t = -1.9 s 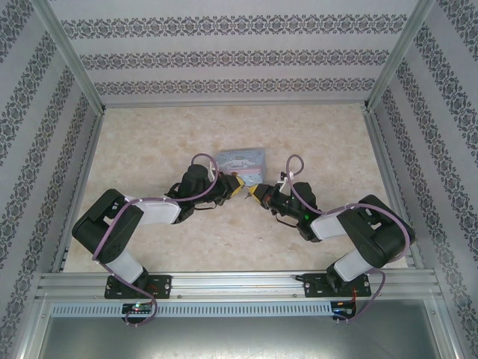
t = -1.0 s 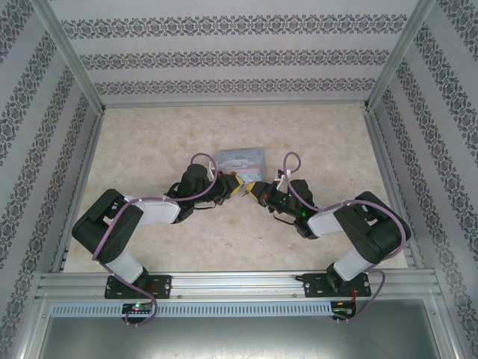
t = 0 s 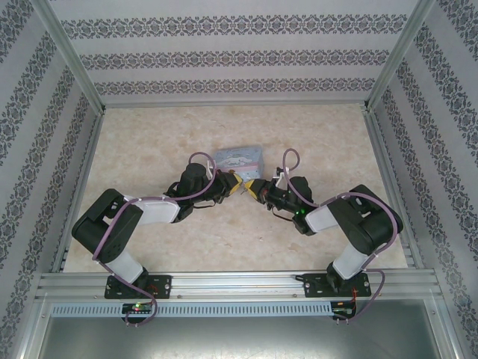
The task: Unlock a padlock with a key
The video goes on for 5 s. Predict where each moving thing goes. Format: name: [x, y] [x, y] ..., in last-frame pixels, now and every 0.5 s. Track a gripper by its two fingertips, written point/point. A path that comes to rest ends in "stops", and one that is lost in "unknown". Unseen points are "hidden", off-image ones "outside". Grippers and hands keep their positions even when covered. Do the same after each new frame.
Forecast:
small silver key: [244, 185] [244, 181] [244, 178] [245, 179] [251, 187] [253, 191] [250, 187] stops
robot's right gripper: [246, 183]/[246, 183] [247, 178]/[247, 178] [245, 177]/[245, 177] [247, 178]/[247, 178] [253, 186]/[253, 186] [254, 189]/[254, 190] [249, 185]/[249, 185] [251, 184]/[251, 184] stops

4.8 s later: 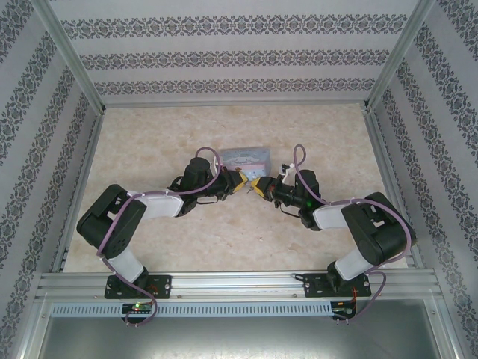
small teal padlock: [245, 179] [244, 178] [244, 176] [243, 177] [244, 178] [244, 178] [242, 175] stops
small silver key: [251, 184] [251, 183] [250, 182] [253, 184] [255, 185] [250, 183] [248, 180] stops
robot's left gripper: [247, 181]/[247, 180] [247, 177]/[248, 176] [247, 178]/[247, 177] [244, 180]/[245, 180] [245, 180]/[245, 180] [245, 180]/[246, 179] [245, 180]/[245, 179] [241, 177]/[242, 176] stops
robot's right gripper: [251, 182]/[251, 182] [251, 179]/[251, 179] [251, 179]/[251, 180] [256, 181]/[256, 182] [255, 186]/[255, 186] [250, 182]/[250, 183] [249, 181]/[249, 182] [244, 178]/[245, 179] stops

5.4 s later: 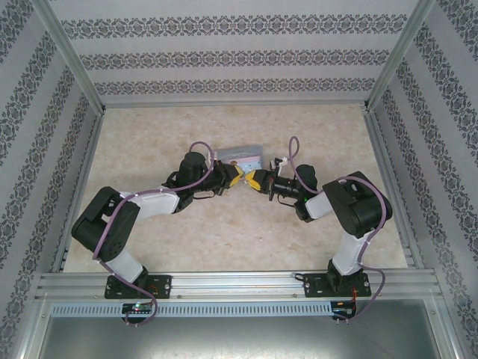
small teal padlock: [240, 172] [241, 171] [239, 170] [242, 177] [244, 181] [245, 182] [244, 183] [243, 182] [241, 182] [242, 185] [242, 188]
small silver key: [246, 177] [245, 175] [243, 173] [247, 181] [249, 187] [249, 187] [249, 188] [247, 187] [246, 187] [246, 191] [246, 194]
robot's left gripper: [243, 175]/[244, 174] [244, 174]/[244, 173] [242, 172]/[242, 171] [246, 182]/[247, 181] [247, 185]/[247, 184] [247, 185]/[247, 184] [247, 186]/[247, 185] [244, 179]/[245, 179] [243, 184]/[244, 183] [244, 188]/[245, 187] [245, 189]/[246, 189]
robot's right gripper: [246, 176]/[246, 176] [245, 174]/[245, 175] [243, 170]/[243, 172] [254, 172]/[254, 181] [253, 178]/[254, 185] [249, 182]/[250, 185] [250, 185]/[251, 185] [247, 176]/[247, 178] [262, 180]/[265, 187] [251, 196]/[261, 194] [246, 202]/[257, 196]

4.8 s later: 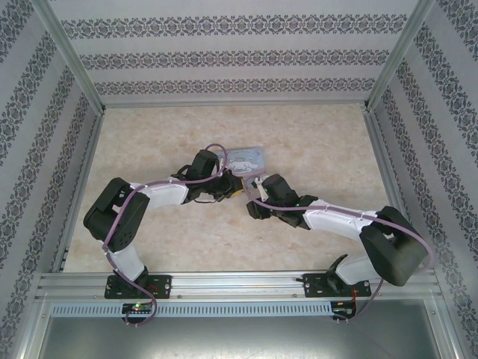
small teal padlock: [242, 187] [242, 188] [242, 188] [242, 192] [240, 197] [242, 193] [243, 191] [243, 190] [242, 191] [244, 193] [247, 193]
small silver key: [246, 194] [246, 195] [246, 194] [246, 200] stops
robot's left gripper: [245, 189]/[246, 188] [245, 190]/[246, 189] [244, 189]/[245, 188] [242, 194]/[243, 193] [236, 201]/[244, 197] [224, 195]/[238, 188] [217, 175]/[236, 166] [211, 173]/[231, 163] [212, 174]/[232, 164] [207, 170]/[229, 163] [207, 178]/[232, 178]
robot's right gripper: [249, 204]/[259, 199] [244, 197]/[253, 191] [244, 193]/[245, 193] [248, 188]/[259, 187] [241, 198]/[252, 200] [243, 181]/[254, 185] [245, 180]/[254, 182] [240, 191]/[248, 191] [240, 190]/[243, 190] [245, 193]/[245, 193] [249, 195]/[249, 195]

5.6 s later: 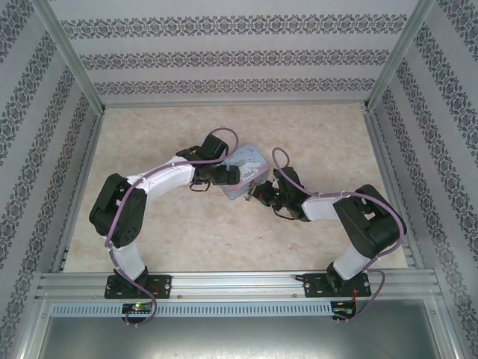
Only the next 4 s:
small teal padlock: [250, 192] [257, 179] [266, 194] [277, 214] [282, 219] stops
small silver key: [247, 199] [253, 185] [263, 201] [270, 220] [274, 224] stops
robot's left gripper: [211, 179]/[236, 179] [213, 179]/[237, 179] [212, 179]/[236, 179] [212, 166]/[237, 166] [173, 157]/[202, 156] [132, 164]/[161, 162] [133, 172]/[159, 169] [141, 169]/[166, 168] [141, 168]/[166, 167]
robot's right gripper: [252, 191]/[253, 191] [261, 175]/[262, 175] [270, 189]/[271, 190] [277, 209]/[287, 218] [294, 174]/[315, 186] [309, 151]/[336, 158] [320, 168]/[347, 173] [311, 161]/[336, 162] [310, 160]/[335, 161]

